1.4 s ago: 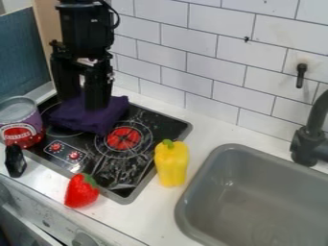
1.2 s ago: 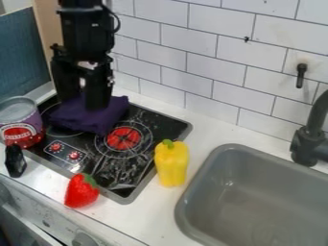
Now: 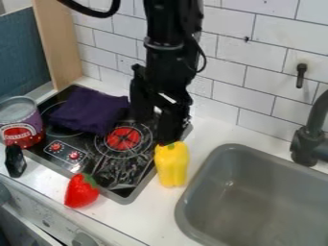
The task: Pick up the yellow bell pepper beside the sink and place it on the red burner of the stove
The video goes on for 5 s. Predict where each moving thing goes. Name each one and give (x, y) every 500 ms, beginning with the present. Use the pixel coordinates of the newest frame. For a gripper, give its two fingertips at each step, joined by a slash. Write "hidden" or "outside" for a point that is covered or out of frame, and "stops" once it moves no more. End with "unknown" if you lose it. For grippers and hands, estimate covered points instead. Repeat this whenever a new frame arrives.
yellow bell pepper: (172, 163) (172, 163) (172, 163) (171, 163) (173, 143) (161, 111) (148, 108) (139, 114) (140, 117) stops
black robot gripper: (140, 121)/(168, 144) (148, 136)/(173, 157) (156, 139)/(179, 157) (164, 143)/(173, 152) (168, 123)/(174, 128) (155, 93)/(160, 96) (143, 91)/(148, 95) (135, 96)/(141, 100) (131, 93)/(142, 100) (110, 92)/(130, 104) (86, 106)/(111, 123)

